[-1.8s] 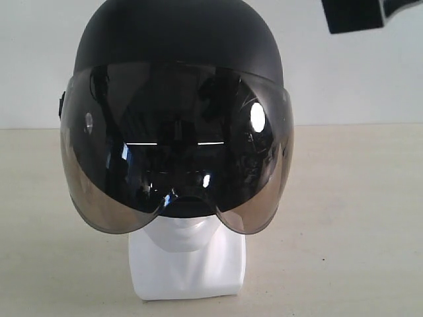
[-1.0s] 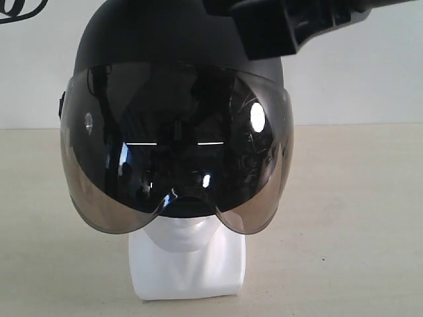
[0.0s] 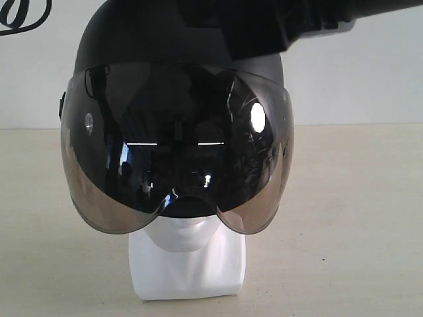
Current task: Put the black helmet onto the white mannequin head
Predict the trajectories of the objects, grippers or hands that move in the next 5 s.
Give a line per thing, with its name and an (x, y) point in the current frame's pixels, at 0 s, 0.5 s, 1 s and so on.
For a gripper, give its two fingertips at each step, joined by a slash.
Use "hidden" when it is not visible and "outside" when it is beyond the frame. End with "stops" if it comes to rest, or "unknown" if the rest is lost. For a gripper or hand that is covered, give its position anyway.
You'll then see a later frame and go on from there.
black helmet with tinted visor: (177, 115) (177, 115) (177, 115) (177, 117) (176, 118) (176, 123) stops
right gripper: (179, 9)/(186, 22) (173, 25)/(180, 39) (168, 40)/(174, 55) (162, 43)/(168, 56) (154, 48)/(160, 61) (151, 77)/(158, 90) (152, 100)/(159, 112) (158, 127)/(166, 140) (188, 121)/(196, 136) (242, 45)/(251, 65) outside

